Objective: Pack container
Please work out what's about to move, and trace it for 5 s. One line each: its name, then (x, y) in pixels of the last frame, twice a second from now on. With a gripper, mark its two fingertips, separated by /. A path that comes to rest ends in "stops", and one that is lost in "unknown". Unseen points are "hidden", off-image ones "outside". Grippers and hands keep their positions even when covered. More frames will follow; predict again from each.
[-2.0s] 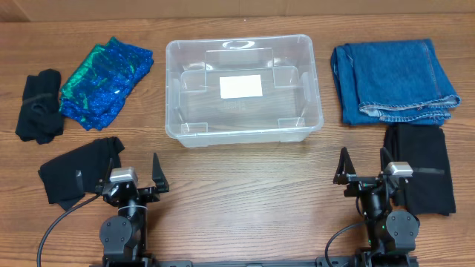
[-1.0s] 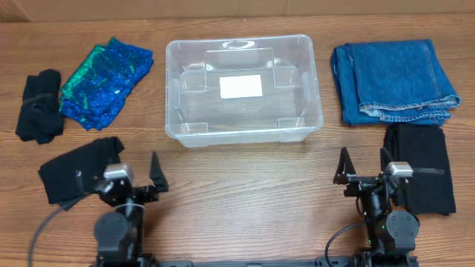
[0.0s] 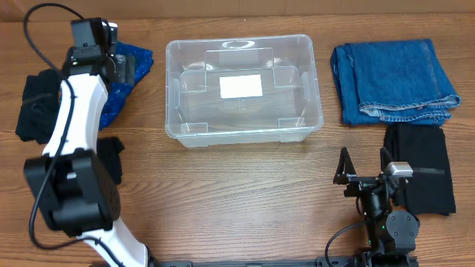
blue-green sequin cloth: (105, 84) (105, 84) (105, 82) (181, 48) (222, 53) (225, 76) (228, 93) stops
left gripper: (83, 70)/(128, 70) (95, 81)/(137, 93) (106, 76)/(121, 80) (172, 43)/(183, 46) (213, 48)/(223, 52) (221, 70)/(230, 73) (225, 90)/(237, 97) (191, 53)/(234, 75) (21, 65)/(65, 55) (23, 93)/(58, 86) (32, 107)/(53, 102)

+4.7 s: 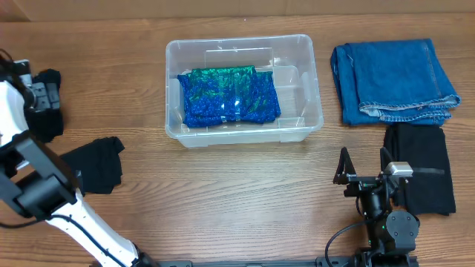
rolled black garment: (40, 107) (43, 107) (105, 34) (240, 46) (281, 99) stops
small folded black garment: (81, 171) (81, 171) (81, 171) (81, 171) (81, 171) (81, 171) (81, 171) (81, 171) (84, 166) (102, 142) (174, 36)
left gripper: (24, 104)/(55, 98) (37, 108)/(52, 105) (96, 33)/(110, 33) (230, 40)/(243, 45) (278, 92)/(291, 99) (249, 45)/(288, 59) (131, 47)/(171, 45) (89, 128)/(130, 125) (89, 146)/(118, 139) (95, 121)/(107, 116) (156, 33)/(166, 33)

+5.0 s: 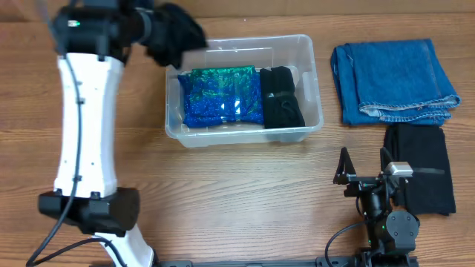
small folded black garment: (174, 36) (272, 76) (277, 82) (276, 91) stops
large folded black garment: (420, 169) (420, 169) (420, 169) (420, 169) (420, 169) (420, 169) (420, 169) (420, 169) (420, 169) (419, 168) (403, 156)
left gripper: (156, 33)/(166, 33) (267, 67)/(277, 71) (275, 75)/(289, 82) (244, 70)/(273, 81) (149, 47)/(191, 54) (59, 51)/(99, 46) stops
right gripper: (344, 148)/(384, 148) (344, 148)/(384, 148) (344, 148)/(384, 148) (344, 148)/(384, 148) (344, 148)/(384, 148) (345, 146)/(385, 145) (351, 135)/(394, 135) (359, 126)/(402, 133) (366, 137)/(407, 147) (371, 151)/(406, 158) (376, 141)/(389, 144)

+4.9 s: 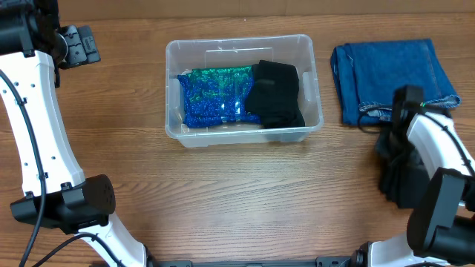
large folded black garment: (415, 164) (357, 123) (299, 81) (248, 52) (226, 72) (224, 85) (226, 97) stops
right gripper: (386, 148)/(399, 152) (338, 113)/(349, 114) (289, 78)/(300, 75) (245, 54)/(254, 48) (217, 73)/(225, 67) (225, 79)/(238, 73) (241, 82)/(260, 74) (289, 56)/(319, 48) (395, 43)/(425, 80) (387, 81)/(405, 114) (386, 92)/(397, 114)

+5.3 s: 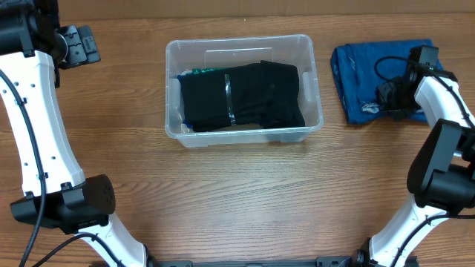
folded blue jeans: (392, 82) (405, 59) (302, 46) (257, 45) (246, 58) (243, 79) (243, 80) (244, 82) stops
right gripper: (386, 95)/(395, 108) (408, 49)/(416, 56) (289, 45)/(298, 43) (244, 47)/(253, 42) (224, 65)/(232, 59) (215, 67)/(241, 52) (202, 83)/(217, 77) (228, 76)/(242, 72) (253, 70)/(267, 68) (271, 64)/(295, 61) (288, 59)/(324, 53)

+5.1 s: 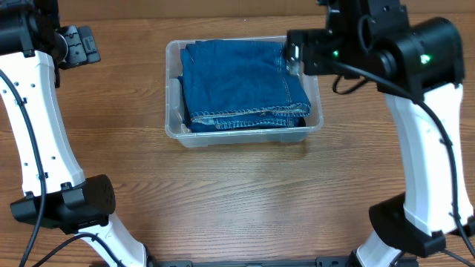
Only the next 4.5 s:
left gripper: (56, 52)/(96, 47) (56, 52)/(96, 47) (56, 52)/(96, 47) (56, 52)/(96, 47) (56, 52)/(96, 47) (52, 45)/(94, 39) (63, 31)/(123, 24) (118, 140)/(160, 136) (120, 158)/(160, 154) (126, 155)/(170, 156)
right gripper: (291, 58)/(330, 52) (312, 104)/(354, 95) (334, 150)/(379, 137) (332, 154)/(372, 146) (337, 151)/(379, 146) stops

